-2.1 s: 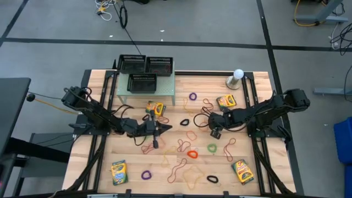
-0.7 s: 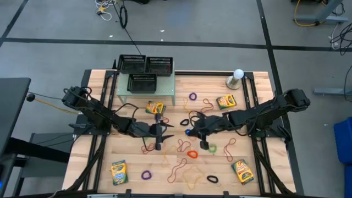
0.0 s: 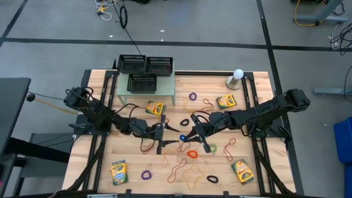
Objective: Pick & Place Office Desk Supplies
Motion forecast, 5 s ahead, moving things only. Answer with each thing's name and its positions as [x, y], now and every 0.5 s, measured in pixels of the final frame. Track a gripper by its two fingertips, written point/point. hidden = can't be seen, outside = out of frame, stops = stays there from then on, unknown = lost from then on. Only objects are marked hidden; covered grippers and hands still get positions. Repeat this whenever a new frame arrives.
blue hair tie: [183, 137] [177, 128] [170, 118] [163, 108] [145, 80] [131, 58] [134, 61] [137, 65] [139, 67] stops
robot's left gripper: [181, 131]/[180, 140] [183, 139]/[183, 141] [179, 129]/[179, 131] [163, 105]/[163, 107] [140, 70]/[141, 71] [131, 58]/[132, 58] [129, 59]/[134, 61] [130, 59]/[134, 62] [150, 95]/[150, 95] [160, 123]/[160, 123] [158, 135]/[158, 136]
robot's right gripper: [184, 141]/[183, 140] [184, 142]/[183, 140] [182, 136]/[181, 129] [183, 128]/[183, 125] [184, 127]/[184, 126] [183, 126]/[183, 126] [183, 127]/[183, 126] [183, 125]/[183, 125] [187, 129]/[187, 129] [190, 129]/[190, 128] [190, 129]/[190, 129]

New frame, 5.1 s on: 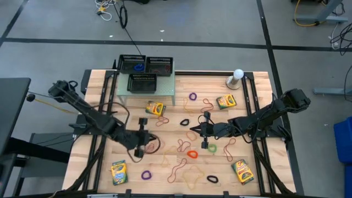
robot's left gripper: [156, 139]/[156, 139] [141, 146]/[141, 148] [148, 145]/[148, 145] [152, 138]/[152, 138] [155, 136]/[155, 136] [160, 133]/[160, 133] [163, 133]/[163, 133] [164, 136]/[164, 136] stops
robot's right gripper: [190, 129]/[190, 129] [190, 129]/[190, 129] [190, 129]/[190, 129] [190, 129]/[190, 129] [190, 129]/[190, 129] [190, 129]/[190, 129] [190, 129]/[190, 129] [190, 129]/[190, 128] [186, 129]/[186, 129] [199, 124]/[199, 123] [234, 107]/[234, 107]

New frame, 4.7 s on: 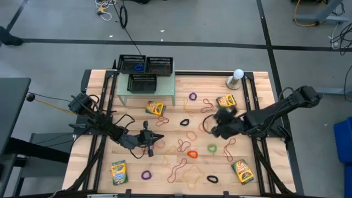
yellow crayon box: [226, 101] [226, 101] [226, 101] [225, 101] [224, 101] [225, 100] [218, 103] [206, 110] [199, 115] [196, 117] [196, 117]
robot's right gripper: [214, 116]/[215, 115] [233, 101]/[233, 101] [230, 100]/[235, 99] [229, 100]/[232, 100] [229, 100]/[229, 100] [232, 95]/[232, 95] [224, 99]/[224, 99] [206, 108]/[206, 108] [199, 114]/[199, 114] [195, 116]/[195, 116] [196, 117]/[196, 117]

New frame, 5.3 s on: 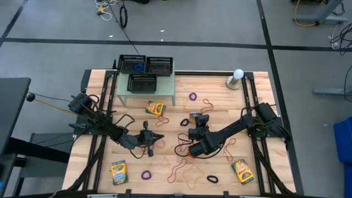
robot's left gripper: [164, 136]/[164, 136] [164, 136]/[164, 136] [164, 136]/[164, 136] [164, 136]/[164, 136] [164, 136]/[164, 136] [164, 136]/[164, 136] [164, 136]/[164, 136] [164, 135]/[164, 135] [168, 135]/[168, 135] [174, 132]/[174, 132] [176, 130]/[176, 134]
robot's right gripper: [196, 118]/[196, 117] [195, 121]/[195, 120] [195, 123]/[196, 119] [195, 124]/[197, 119] [193, 131]/[193, 130] [192, 126]/[193, 125] [202, 114]/[204, 111] [210, 115]/[213, 110] [212, 118]/[214, 116] [209, 121]/[212, 116] [205, 124]/[209, 117]

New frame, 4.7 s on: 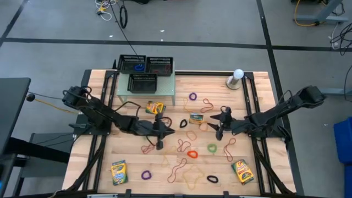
yellow crayon box: [196, 119] [196, 119] [196, 119] [195, 119] [177, 125] [169, 127] [167, 127] [165, 127] [164, 127] stops
robot's left gripper: [175, 132]/[175, 133] [176, 129]/[176, 134] [175, 128]/[176, 133] [160, 123]/[160, 124] [152, 120]/[153, 127] [152, 122]/[152, 130] [154, 120]/[155, 125] [158, 118]/[160, 127] [166, 118]/[165, 129] [167, 122]/[167, 131] [162, 123]/[163, 126]
robot's right gripper: [207, 123]/[210, 117] [203, 125]/[207, 116] [197, 122]/[199, 116] [196, 121]/[197, 117] [177, 128]/[177, 124] [166, 127]/[166, 124] [166, 128]/[167, 120] [184, 129]/[184, 122] [197, 125]/[197, 125] [197, 121]/[197, 120] [196, 118]/[196, 117]

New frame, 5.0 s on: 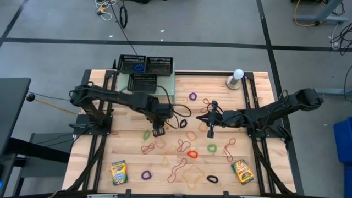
yellow crayon box: [162, 125] [147, 97] [137, 75] [135, 77] [135, 80] [135, 80] stops
robot's left gripper: [161, 122]/[162, 125] [144, 87]/[147, 89] [135, 69]/[138, 70] [132, 73]/[136, 74] [134, 76]/[137, 76] [134, 75]/[137, 76] [134, 75]/[137, 75] [136, 75]/[139, 76] [135, 75]/[140, 77] [134, 74]/[140, 77] [138, 69]/[144, 73]

